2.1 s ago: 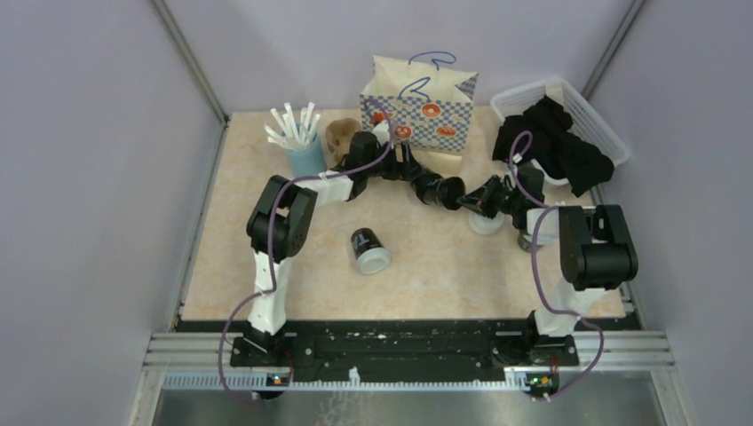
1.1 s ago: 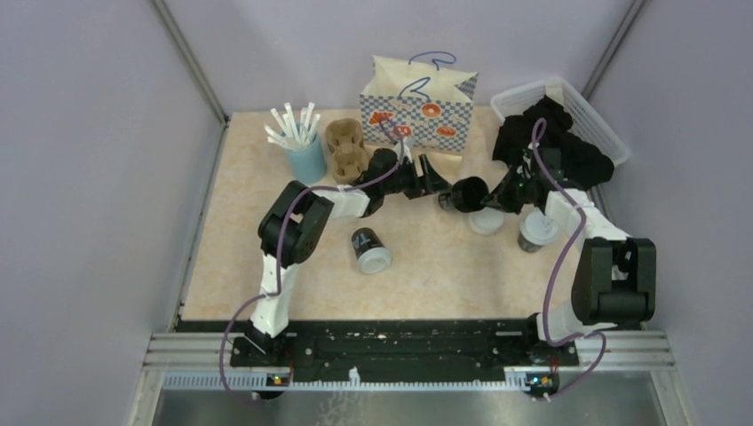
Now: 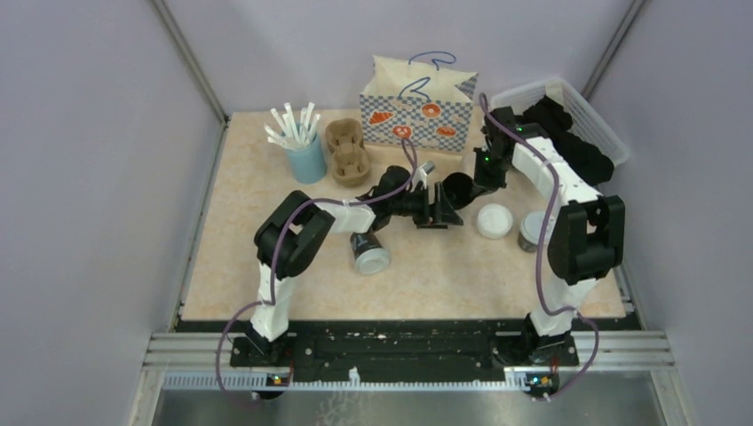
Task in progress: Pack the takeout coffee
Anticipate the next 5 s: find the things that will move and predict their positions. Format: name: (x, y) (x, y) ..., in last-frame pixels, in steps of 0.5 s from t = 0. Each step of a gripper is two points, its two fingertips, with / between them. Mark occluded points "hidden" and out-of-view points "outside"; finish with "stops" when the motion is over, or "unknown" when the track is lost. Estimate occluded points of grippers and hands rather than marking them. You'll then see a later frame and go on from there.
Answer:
black cup with white lettering: (368, 248) (368, 248) (368, 248) (368, 248) (367, 249) (368, 260) (370, 270) (377, 271) (386, 272) (406, 251) (433, 229)
white plastic lid: (373, 261) (373, 261) (373, 261) (372, 261) (371, 262) (378, 269) (386, 274) (392, 270) (400, 267) (420, 247) (455, 229)
robot's left gripper: (448, 224)/(462, 221) (431, 210)/(445, 207) (400, 190)/(417, 190) (361, 216)/(382, 215) (357, 232)/(376, 228) (354, 252)/(370, 248) (354, 259)/(372, 251) (359, 276)/(373, 266) (371, 284)/(382, 275) (394, 266)/(404, 259) (391, 259)/(405, 252)
robot's right gripper: (472, 196)/(473, 196) (457, 181)/(467, 183) (453, 165)/(476, 167) (405, 233)/(428, 225) (385, 265)/(400, 265) (387, 266)/(399, 268) (393, 270)/(408, 276) (386, 264)/(396, 272) (390, 253)/(398, 257) (391, 251)/(400, 251) (407, 236)/(424, 237)

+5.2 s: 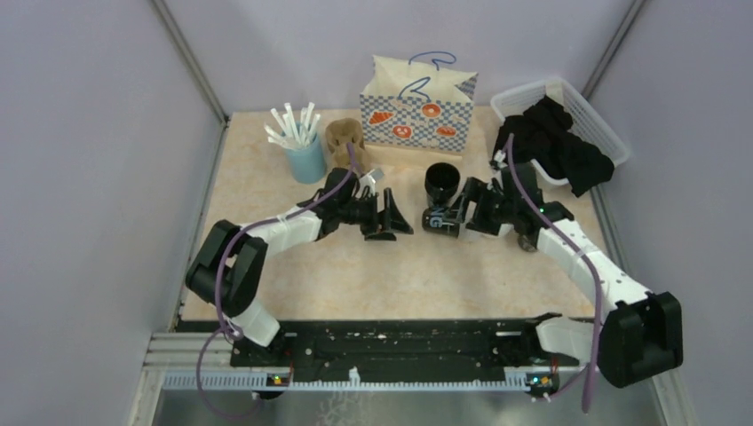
black cup with white lettering: (442, 221) (441, 224) (441, 224) (440, 229) (437, 239) (433, 246) (430, 253) (427, 260) stops
white plastic lid: (467, 222) (471, 227) (470, 226) (467, 230) (468, 236) (472, 239) stops
robot's left gripper: (397, 238)/(413, 231) (414, 213)/(430, 205) (422, 221)/(436, 212) (425, 221)/(437, 213) (418, 232)/(432, 224) (414, 245)/(427, 238) (405, 248)/(420, 241) (342, 215)/(364, 217) (325, 222)/(350, 223) (333, 223)/(358, 225) (337, 223)/(360, 226)
robot's right gripper: (443, 217)/(465, 225) (466, 212)/(486, 222) (467, 217)/(487, 225) (459, 212)/(471, 218) (458, 222)/(469, 230) (448, 231)/(464, 240) (432, 244)/(434, 245) (407, 263)/(408, 263) (399, 262)/(424, 247) (469, 230)/(494, 237) (479, 241)/(492, 246)

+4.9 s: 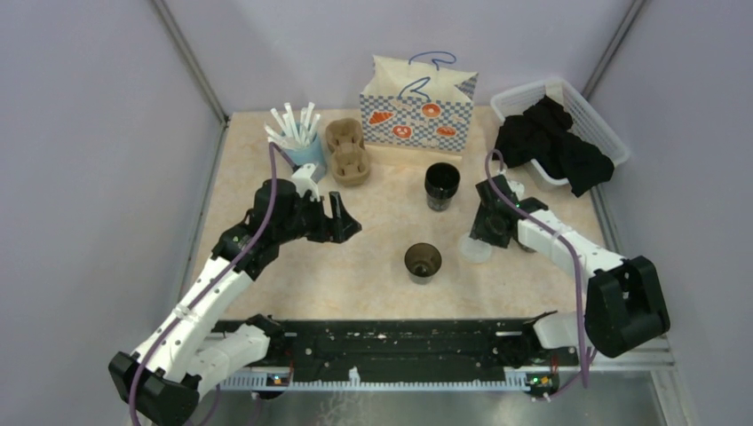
white plastic lid: (475, 247) (457, 228) (438, 209) (419, 203) (409, 206) (405, 197) (393, 179) (384, 171) (375, 163) (382, 162) (391, 161)
robot's left gripper: (337, 223)/(360, 226) (339, 223)/(362, 226) (372, 207)/(390, 206) (385, 191)/(401, 191) (391, 200)/(397, 200) (393, 200)/(393, 200) (387, 173)/(387, 173) (384, 168)/(384, 168) (388, 168)/(388, 168) stops
robot's right gripper: (477, 237)/(491, 242) (485, 254)/(490, 256) (478, 208)/(478, 208) (431, 196)/(431, 196) (424, 192)/(424, 192) (407, 194)/(432, 182) (393, 164)/(404, 164) (388, 159)/(389, 164) stops

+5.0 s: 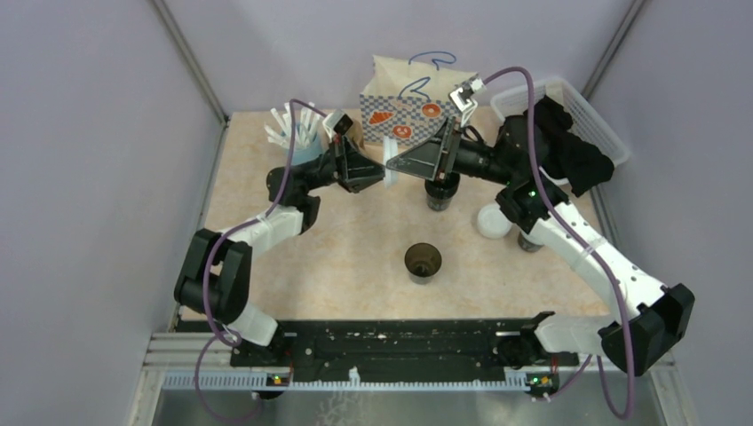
white plastic lid: (391, 161) (394, 162) (398, 162) (399, 163) (401, 164) (399, 164) (398, 164) (378, 194) (376, 198) stops
robot's left gripper: (391, 170)/(391, 170) (393, 171)/(393, 171) (395, 172)/(395, 172) (397, 172)/(397, 172) (398, 173)/(398, 173) (401, 177)/(401, 177) (386, 169)/(386, 169) (365, 203)/(365, 203) (361, 207)/(361, 207) stops
robot's right gripper: (386, 162)/(391, 163) (387, 164)/(390, 165) (394, 162)/(393, 165) (398, 163)/(394, 166) (401, 165)/(395, 166) (403, 172)/(405, 169) (435, 207)/(457, 179) (382, 239)/(379, 204) (376, 231)/(374, 221) (374, 226)/(373, 218) (376, 225)/(375, 225)

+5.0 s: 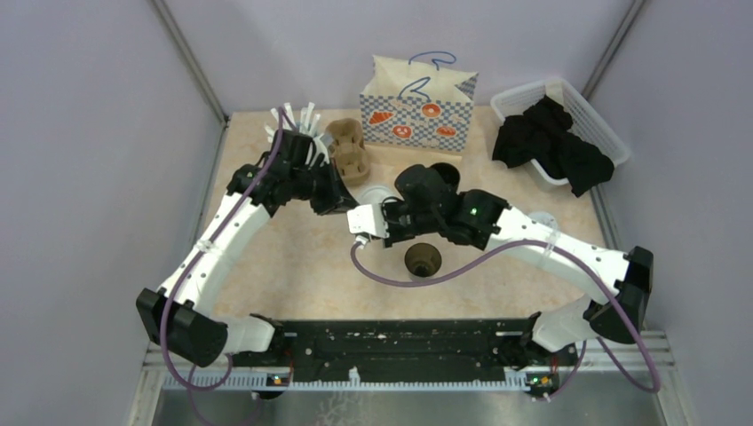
white plastic lid: (376, 200) (413, 201) (418, 179) (428, 142) (432, 131) (432, 130) (432, 129) (429, 132) (425, 151) (425, 179) (426, 208)
robot's left gripper: (360, 208)/(360, 208) (347, 190)/(370, 184) (384, 181)/(385, 180) (410, 157)/(398, 158) (415, 144)/(405, 144) (415, 137)/(411, 136) (417, 131)/(411, 130) (416, 132)/(414, 131) (414, 147)/(412, 146) (415, 184)/(414, 182) (416, 216)/(416, 214)
robot's right gripper: (375, 225)/(375, 225) (407, 199)/(407, 199) (430, 165)/(429, 165) (447, 126)/(446, 127) (456, 115)/(456, 115) (459, 111)/(459, 111) (455, 114)/(455, 115) (454, 118)/(450, 119) (453, 125)/(436, 138) (425, 166)/(423, 182) (421, 209)/(426, 221)

